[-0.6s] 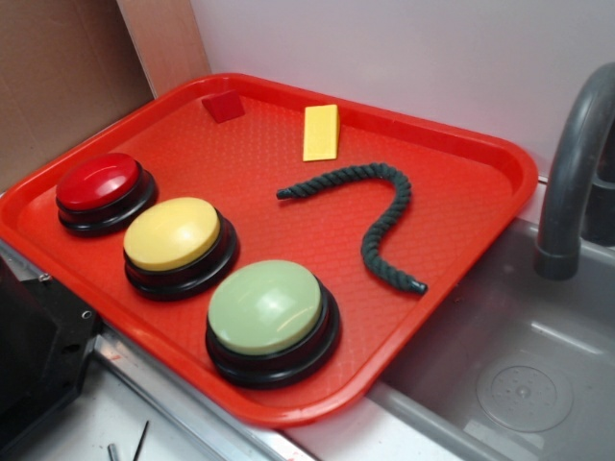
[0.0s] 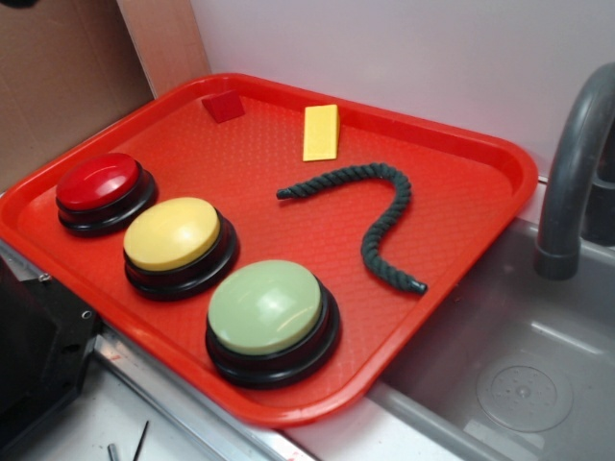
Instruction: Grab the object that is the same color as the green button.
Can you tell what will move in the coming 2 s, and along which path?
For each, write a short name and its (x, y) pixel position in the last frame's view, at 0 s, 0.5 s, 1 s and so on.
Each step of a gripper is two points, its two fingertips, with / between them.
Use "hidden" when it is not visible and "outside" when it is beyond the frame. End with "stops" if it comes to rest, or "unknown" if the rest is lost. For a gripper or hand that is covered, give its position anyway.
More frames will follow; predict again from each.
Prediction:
yellow wedge block: (321, 133) (321, 133) (321, 133) (318, 131) (303, 122)
robot's right gripper: outside (170, 26)/(195, 58) (277, 84)/(304, 123) (327, 146)/(353, 184) (344, 165)/(365, 196)

